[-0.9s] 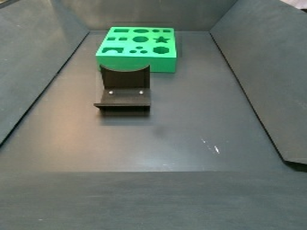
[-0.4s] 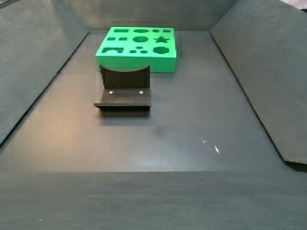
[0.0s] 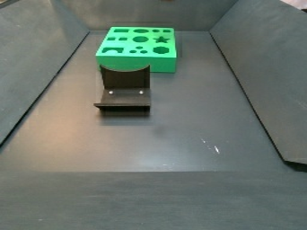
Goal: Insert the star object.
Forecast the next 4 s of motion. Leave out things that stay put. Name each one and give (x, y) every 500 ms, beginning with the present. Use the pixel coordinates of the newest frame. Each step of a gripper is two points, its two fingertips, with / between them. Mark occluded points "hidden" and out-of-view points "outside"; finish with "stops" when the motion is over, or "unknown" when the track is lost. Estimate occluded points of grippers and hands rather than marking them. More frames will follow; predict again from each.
brown star peg: (167, 0) (161, 9) (164, 20) (161, 23) (163, 23) (161, 23) (165, 26) (166, 34) (166, 39)
robot gripper: outside outside (156, 14)/(174, 14) (154, 18)/(171, 17) (155, 19)/(173, 18) (154, 18)/(171, 18) (158, 22)/(175, 21) (159, 30)/(176, 29) (159, 36)/(176, 35)

